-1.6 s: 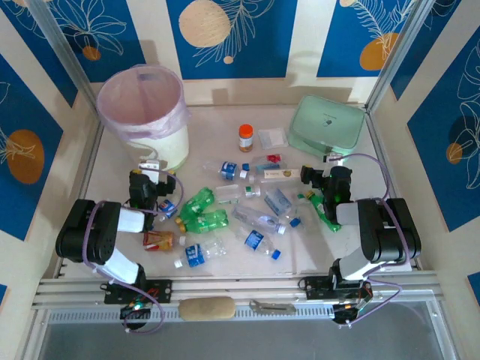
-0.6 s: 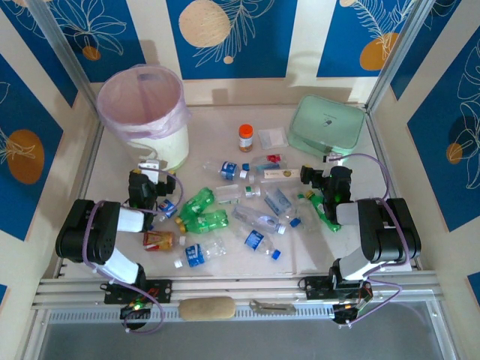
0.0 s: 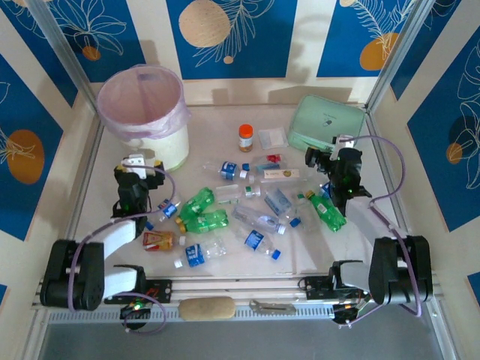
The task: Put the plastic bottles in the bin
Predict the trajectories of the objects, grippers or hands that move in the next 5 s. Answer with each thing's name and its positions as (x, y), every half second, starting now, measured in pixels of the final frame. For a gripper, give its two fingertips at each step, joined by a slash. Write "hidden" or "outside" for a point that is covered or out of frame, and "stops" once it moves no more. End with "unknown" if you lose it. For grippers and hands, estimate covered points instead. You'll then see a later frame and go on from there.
clear bottle with blue cap and blue label: (164, 211) (164, 211) (164, 211) (165, 212) (165, 212) (164, 211) (167, 199) (183, 160) (194, 105) (155, 75) (137, 92)
robot's left gripper: (127, 165)/(154, 162) (132, 173)/(157, 166) (144, 198)/(170, 192) (151, 207)/(176, 202) (152, 209)/(178, 208) (158, 208)/(175, 208) (158, 200)/(170, 201) (191, 157)/(202, 161) (194, 96)/(207, 99) (144, 69)/(159, 69) (131, 92)/(146, 92)
robot's right gripper: (314, 149)/(340, 153) (295, 166)/(320, 171) (282, 168)/(307, 174) (281, 167)/(306, 174) (286, 168)/(311, 175) (286, 168)/(311, 175) (286, 167)/(311, 174) (286, 164)/(311, 172) (294, 169)/(315, 181) (300, 168)/(322, 180) (303, 169)/(325, 182)

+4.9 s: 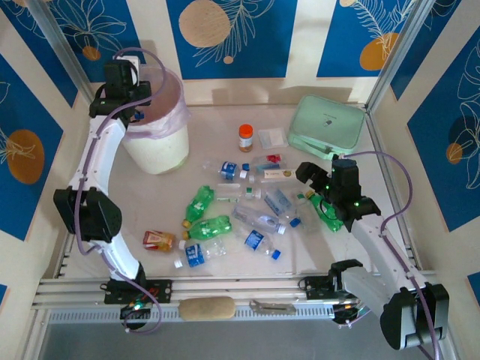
clear bottle with cream label: (280, 176) (280, 176) (280, 176) (280, 176) (279, 175) (279, 175) (280, 172) (280, 170) (281, 167) (277, 158) (271, 157)
robot's left gripper: (129, 88)/(144, 88) (127, 96)/(153, 96) (132, 89)/(162, 89) (198, 138)/(223, 143) (210, 154)/(232, 156) (202, 165)/(225, 168) (197, 168)/(221, 172) (196, 167)/(220, 171) (196, 166)/(220, 170) (228, 153)/(245, 162) (257, 162)/(269, 169)
robot's right gripper: (303, 169)/(325, 182) (303, 170)/(325, 183) (302, 172)/(324, 184) (301, 163)/(326, 171) (287, 166)/(305, 182) (285, 166)/(297, 182) (283, 165)/(295, 182) (283, 166)/(292, 178) (286, 157)/(294, 168) (283, 144)/(292, 152) (271, 146)/(279, 152)

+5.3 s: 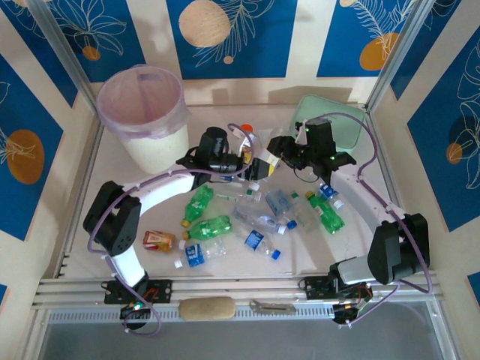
clear bottle with cream label: (269, 159) (261, 153) (254, 146) (209, 103) (145, 68) (134, 76) hidden hidden hidden hidden hidden
robot's left gripper: (260, 163)/(273, 170) (263, 168)/(271, 172) (254, 164)/(263, 168) (210, 120)/(222, 123) (140, 84)/(156, 84) (133, 94)/(148, 92) (127, 98)/(154, 95) (119, 104)/(148, 97) (144, 165)/(170, 153) (151, 221)/(176, 207) (147, 255)/(170, 235)
robot's right gripper: (269, 147)/(277, 153) (267, 148)/(275, 153) (267, 143)/(279, 151) (280, 146)/(291, 156) (275, 152)/(287, 163) (268, 153)/(285, 163) (270, 153)/(287, 164) (268, 152)/(285, 162) (266, 155)/(283, 166) (262, 159)/(279, 170) (260, 161)/(278, 172)

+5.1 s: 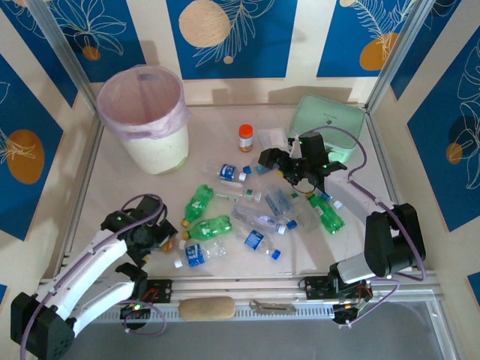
bottle with red and gold label: (162, 241) (160, 235) (158, 229) (156, 223) (181, 172) (200, 116) (163, 82) (147, 87) hidden hidden hidden
robot's left gripper: (148, 257)/(171, 236) (160, 250)/(178, 229) (160, 246)/(173, 231) (152, 227)/(162, 217) (170, 165)/(184, 162) (197, 111)/(210, 115) (147, 68)/(163, 70) (137, 84)/(152, 86) (136, 95)/(155, 98) (131, 96)/(160, 98) (167, 122)/(193, 123)
robot's right gripper: (260, 161)/(278, 172) (260, 164)/(278, 174) (261, 164)/(279, 175) (261, 165)/(279, 175) (261, 164)/(279, 175) (261, 163)/(279, 174) (269, 165)/(289, 175) (282, 167)/(302, 178) (290, 171)/(310, 183) (293, 170)/(315, 181) (302, 166)/(329, 170)

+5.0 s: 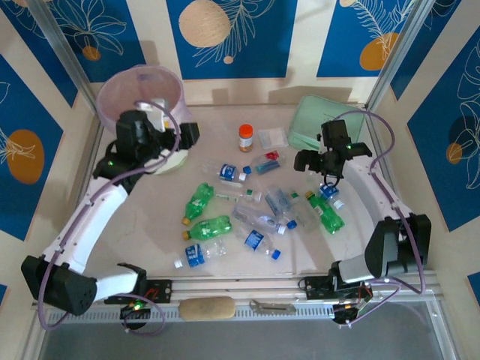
clear bottle with white cap and blue label: (325, 188) (325, 188) (326, 190) (326, 189) (324, 188) (317, 179) (283, 156) (254, 163) (251, 163) (247, 163) (239, 159)
robot's left gripper: (168, 123)/(194, 124) (208, 166)/(228, 163) (220, 169)/(239, 168) (217, 169)/(236, 168) (217, 169)/(236, 168) (217, 170)/(237, 169) (223, 165)/(241, 166) (236, 174)/(252, 176) (243, 173)/(256, 175) (246, 172)/(255, 173) (237, 172)/(248, 173)
robot's right gripper: (302, 166)/(329, 170) (308, 180)/(333, 179) (311, 186)/(334, 182) (312, 186)/(332, 180) (314, 181)/(328, 176) (308, 170)/(321, 166) (273, 145)/(286, 146) (246, 148)/(257, 152) (238, 149)/(249, 154) (238, 148)/(249, 153) (245, 143)/(258, 150)

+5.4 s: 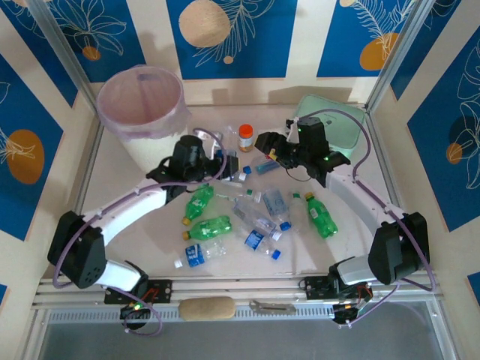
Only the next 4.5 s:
clear bottle with white cap and blue label: (229, 153) (174, 103) (136, 85) (144, 98) hidden hidden hidden hidden hidden hidden
robot's left gripper: (224, 158)/(237, 161) (167, 108)/(185, 109) (129, 89)/(146, 87) (132, 95)/(152, 92) (127, 96)/(154, 91) (144, 120)/(167, 115) (180, 160)/(201, 161) (191, 190)/(214, 193) (185, 198)/(208, 203) (189, 199)/(209, 205)
robot's right gripper: (256, 143)/(270, 153) (252, 146)/(270, 157) (253, 150)/(272, 160) (254, 150)/(274, 160) (255, 152)/(274, 162) (252, 152)/(271, 163) (246, 155)/(265, 166) stops

